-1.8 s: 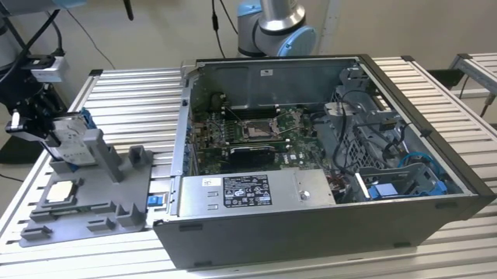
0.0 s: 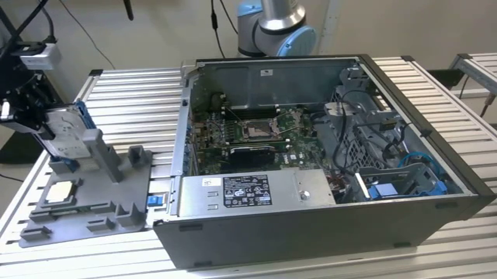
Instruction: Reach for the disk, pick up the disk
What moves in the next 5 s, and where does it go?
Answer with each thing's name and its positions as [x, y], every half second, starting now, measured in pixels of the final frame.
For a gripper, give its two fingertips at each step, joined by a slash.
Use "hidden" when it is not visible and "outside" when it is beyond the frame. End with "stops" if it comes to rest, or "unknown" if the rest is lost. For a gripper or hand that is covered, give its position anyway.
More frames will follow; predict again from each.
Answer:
hard disk in blue caddy: [71, 133] [68, 128] [64, 122] [61, 117] [59, 114] [56, 110] [54, 107] [52, 104] [50, 101] [48, 98] [46, 95]
gripper: [50, 137]/[50, 137] [47, 132]/[47, 132] [42, 126]/[42, 126] [37, 120]/[37, 120] [35, 116]/[35, 116] [32, 113]/[32, 113] [30, 110]/[30, 110] [28, 107]/[28, 107] [26, 104]/[26, 104] [23, 101]/[23, 101] [20, 97]/[20, 97]

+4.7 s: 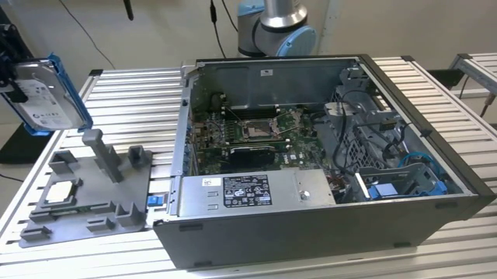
hard disk in blue caddy: [47, 97] [45, 93] [43, 89] [41, 86] [41, 86] [41, 86] [40, 84] [36, 78] [32, 72] [28, 66] [25, 60]
gripper: [22, 100]/[22, 100] [19, 96]/[19, 96] [16, 92]/[16, 92] [14, 90]/[14, 90] [14, 90]/[14, 90] [14, 90]/[14, 90] [13, 88]/[13, 88] [8, 82]/[8, 82] [4, 76]/[4, 76] outside outside

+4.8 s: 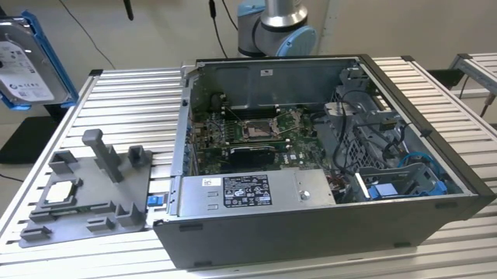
hard disk in blue caddy: [26, 62] [23, 57] [20, 52] [18, 48] [16, 45] [14, 41] [12, 36] [9, 31] [5, 25] [3, 19] [1, 15]

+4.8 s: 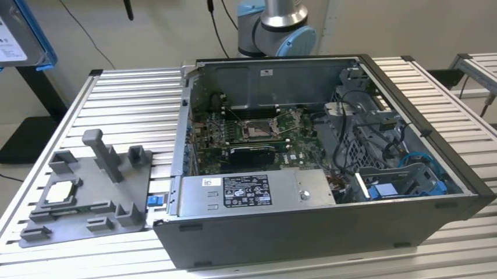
hard disk in blue caddy: [2, 16] [1, 13] [0, 12] [0, 12] [1, 12] [4, 12] [9, 12] [16, 12] [25, 12] [34, 12] [43, 12]
gripper: outside outside outside outside outside outside outside outside outside outside [9, 10]/[9, 10]

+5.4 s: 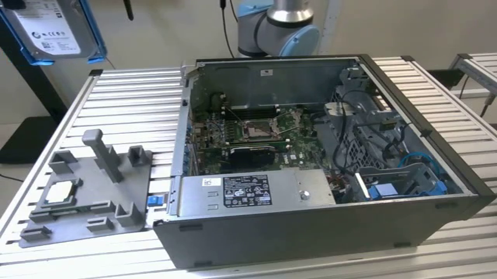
hard disk in blue caddy: [51, 12] [58, 12] [62, 12] [63, 12] [64, 12] [64, 12] [67, 12] [72, 11] [77, 11] [81, 11] [87, 11]
gripper: [19, 9]/[19, 9] [28, 9]/[28, 9] [32, 9]/[32, 9] [32, 9]/[32, 9] [33, 9]/[33, 9] [33, 9]/[33, 9] [36, 9]/[36, 9] [40, 9]/[40, 9] [46, 8]/[46, 8] [52, 8]/[52, 8] [60, 8]/[60, 8]

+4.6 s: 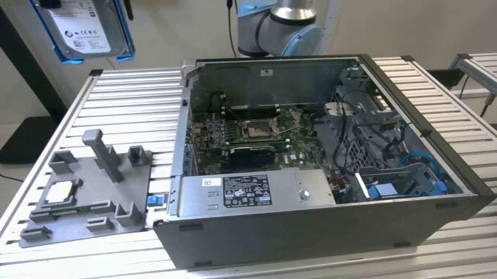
hard disk in blue caddy: [82, 11] [89, 11] [95, 10] [102, 10] [109, 10] [115, 10] [121, 9] [128, 9] [134, 9] [140, 9] [146, 8]
gripper: [54, 8]/[54, 8] [61, 8]/[61, 8] [68, 8]/[68, 8] [76, 7]/[76, 7] [83, 7]/[83, 7] [90, 7]/[90, 7] [96, 7]/[96, 7] [103, 6]/[103, 6] [110, 6]/[110, 6] [117, 6]/[117, 6] [124, 6]/[124, 6]

